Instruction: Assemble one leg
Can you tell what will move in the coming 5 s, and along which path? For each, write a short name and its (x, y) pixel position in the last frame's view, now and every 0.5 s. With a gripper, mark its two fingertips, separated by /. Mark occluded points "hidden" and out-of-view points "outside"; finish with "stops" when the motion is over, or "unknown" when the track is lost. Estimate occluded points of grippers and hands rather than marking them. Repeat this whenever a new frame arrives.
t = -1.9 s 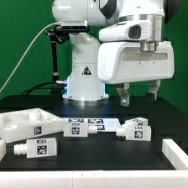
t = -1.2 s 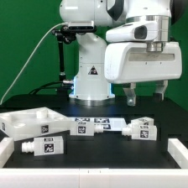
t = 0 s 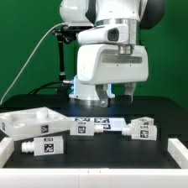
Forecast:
white square tabletop: (31, 122) (31, 122) (31, 122) (31, 122) (31, 122) (31, 122) (31, 122) (28, 122) (37, 112) (72, 109) (102, 132)
gripper: (107, 106)/(125, 103) (72, 101)/(92, 98) (70, 101)/(90, 98) (18, 105)/(42, 101) (4, 112)/(29, 107) outside/(15, 114) outside/(14, 121) outside/(7, 127) (6, 121)/(8, 120) (35, 109)/(37, 109) (67, 132)/(69, 132)

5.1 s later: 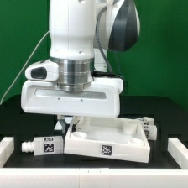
white square tabletop: (108, 137) (108, 140) (133, 153) (138, 155) (141, 156) stops
gripper: (68, 133)/(71, 133) (70, 135)/(72, 136) (92, 150)/(94, 150) (95, 151)/(98, 152) (99, 157)/(102, 157) (92, 157)/(108, 158) (97, 132)/(129, 133) (99, 129)/(131, 130) (125, 116)/(149, 115) (142, 114)/(156, 112) (154, 113)/(158, 110)

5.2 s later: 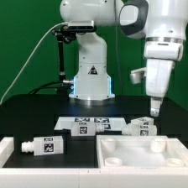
white threaded table leg: (141, 132) (141, 132) (141, 132) (141, 132) (141, 132) (141, 132) (141, 132) (139, 125) (136, 111) (129, 101) (122, 95)
gripper: (157, 115)/(158, 111) (166, 119)/(166, 116) (163, 118)/(162, 115) (158, 119)/(158, 115) (158, 125)/(158, 120) (154, 132)/(155, 126) (150, 135)/(151, 129) (150, 133)/(151, 131) (145, 106)/(147, 104) (143, 104)/(145, 102) (132, 85)/(138, 86)

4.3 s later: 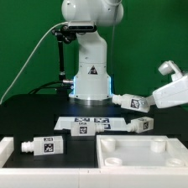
white threaded table leg: (132, 103) (125, 97) (117, 92) (121, 91) (127, 93) (129, 99) (142, 101) (149, 101) (157, 103) (160, 107) (169, 117)
gripper: (142, 104)/(145, 102) (141, 92)/(146, 92) (120, 88)/(127, 90) (122, 89)/(131, 89) (126, 85)/(137, 85) (123, 88)/(135, 89) (141, 89)/(153, 91) (127, 99)/(140, 101) (154, 92)/(167, 92) (154, 93)/(168, 93) (164, 105)/(177, 104)

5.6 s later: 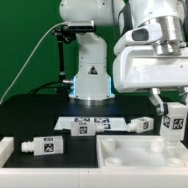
white threaded table leg: (174, 124) (176, 130) (178, 135) (177, 141) (176, 143) (176, 143) (176, 143) (176, 143) (175, 143) (176, 144) (176, 145)
gripper: (166, 113)/(180, 112) (163, 121)/(177, 120) (169, 123)/(183, 122) (169, 131)/(182, 130) (169, 131)/(182, 130) (161, 132)/outside (164, 131)/outside (164, 133)/(186, 130) (166, 132)/(183, 133) (172, 132)/(185, 136) (169, 132)/outside

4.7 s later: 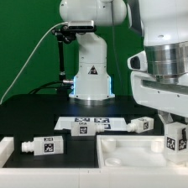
white square tabletop: (141, 156) (141, 156) (141, 156) (140, 156) (137, 156) (140, 156) stops
white threaded table leg: (176, 145) (176, 145) (176, 145) (174, 145) (172, 145) (175, 145) (176, 146) stops
gripper: (173, 133)/(185, 137) (162, 133)/outside (160, 135)/outside (157, 140)/(184, 134) (163, 138)/(179, 136) (164, 137)/(181, 139) (167, 136)/(179, 140) (165, 136)/outside (166, 136)/outside (162, 141)/outside (161, 141)/outside

